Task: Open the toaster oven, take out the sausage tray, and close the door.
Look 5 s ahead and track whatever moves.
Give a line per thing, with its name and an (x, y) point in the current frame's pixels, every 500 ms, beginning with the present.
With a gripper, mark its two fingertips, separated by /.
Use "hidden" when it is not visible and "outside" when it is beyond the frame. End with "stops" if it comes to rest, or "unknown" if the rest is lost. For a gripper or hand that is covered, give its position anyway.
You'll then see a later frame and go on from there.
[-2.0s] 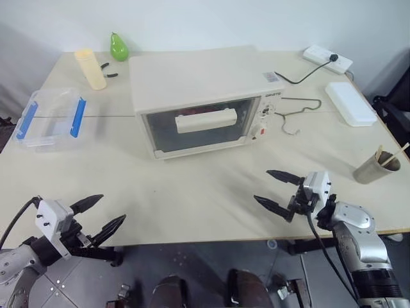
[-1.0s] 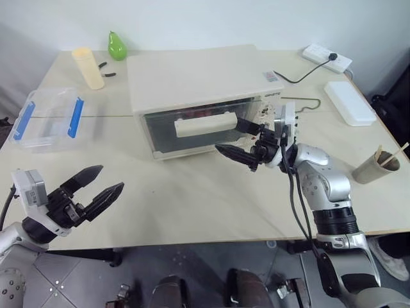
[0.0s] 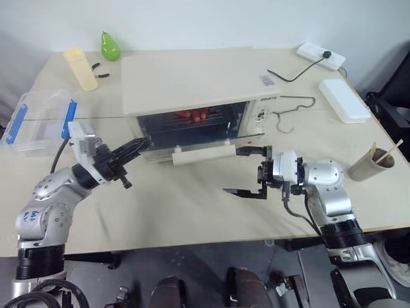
glass toaster oven door with white handle: (199, 146) (208, 167) (205, 178) (202, 180) (199, 181) (198, 181) (197, 181) (200, 180) (201, 180) stops
ridged metal tray: (188, 116) (197, 115) (193, 115) (188, 116) (185, 116) (183, 116) (184, 125) (192, 144) (200, 152) (203, 157) (202, 166)
red sausage: (177, 111) (185, 110) (181, 110) (177, 111) (174, 111) (173, 112) (172, 123) (174, 147) (177, 162) (181, 166) (182, 178)
red sausage: (193, 108) (201, 108) (197, 108) (193, 108) (190, 109) (189, 109) (190, 119) (199, 140) (206, 146) (209, 151) (208, 159)
red sausage: (206, 107) (214, 107) (210, 107) (206, 107) (202, 107) (201, 108) (204, 118) (215, 138) (222, 144) (225, 148) (224, 154)
left gripper: (147, 137)/(151, 141) (167, 163)/(169, 166) (174, 184)/(176, 186) (131, 175)/(152, 195) (132, 162)/(153, 182) (136, 146)/(157, 167) (138, 136)/(159, 157) (140, 133)/(159, 155) (140, 139)/(158, 158) (149, 154)/(158, 156) (165, 152)/(168, 154)
right gripper: (227, 151)/(222, 189) (277, 180)/(270, 211) (249, 141)/(239, 176) (209, 112)/(193, 146) (196, 117)/(190, 139) (192, 121)/(191, 131) (194, 135)/(194, 139) (202, 160)/(203, 164) (214, 167)/(215, 171) (217, 171)/(218, 174) (219, 178)/(220, 181)

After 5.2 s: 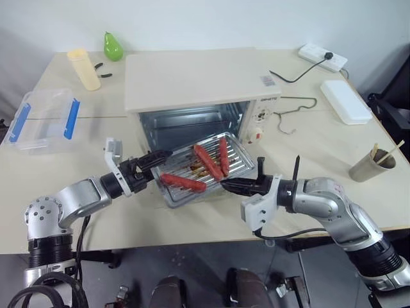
glass toaster oven door with white handle: (203, 179) (203, 179) (203, 179) (203, 179) (205, 177) (205, 168) (202, 141) (200, 128) stops
ridged metal tray: (202, 169) (201, 170) (199, 170) (152, 200) (107, 207) (92, 194) (95, 190) (119, 191) (157, 190) (197, 191) (202, 195)
red sausage: (183, 183) (184, 185) (186, 187) (141, 227) (109, 238) (101, 221) (103, 217) (120, 215) (146, 209) (176, 201) (184, 201)
red sausage: (208, 162) (207, 162) (206, 162) (157, 194) (110, 209) (95, 198) (98, 194) (121, 194) (156, 192) (195, 190) (210, 192)
red sausage: (224, 156) (222, 154) (219, 153) (171, 182) (119, 193) (101, 181) (105, 177) (130, 180) (168, 182) (208, 186) (223, 192)
left gripper: (171, 151)/(172, 153) (172, 159)/(173, 163) (171, 170)/(172, 175) (122, 207)/(124, 211) (83, 228)/(85, 232) (73, 220)/(75, 224) (76, 216)/(78, 219) (97, 208)/(99, 211) (131, 193)/(131, 196) (168, 180)/(167, 184) (152, 181)/(157, 187)
right gripper: (220, 181)/(220, 184) (222, 171)/(221, 186) (225, 158)/(222, 189) (254, 160)/(248, 185) (265, 173)/(262, 182) (251, 172)/(251, 175) (245, 150)/(245, 153) (257, 150)/(255, 159) (277, 170)/(272, 191) (295, 188)/(286, 220) (294, 186)/(285, 219)

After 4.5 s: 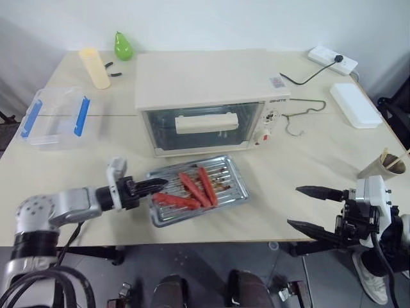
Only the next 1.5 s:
ridged metal tray: (197, 191) (202, 195) (207, 200) (211, 204)
red sausage: (176, 201) (184, 201) (191, 200) (197, 200)
red sausage: (195, 190) (210, 192) (225, 195) (238, 197)
red sausage: (208, 186) (223, 192) (237, 197) (249, 201)
left gripper: (168, 180)/(167, 184) (152, 181)/(157, 187) (136, 182)/(147, 190) (111, 181)/(128, 200)
right gripper: (295, 188)/(286, 220) (294, 186)/(285, 219) (293, 185)/(284, 218) (290, 178)/(281, 210)

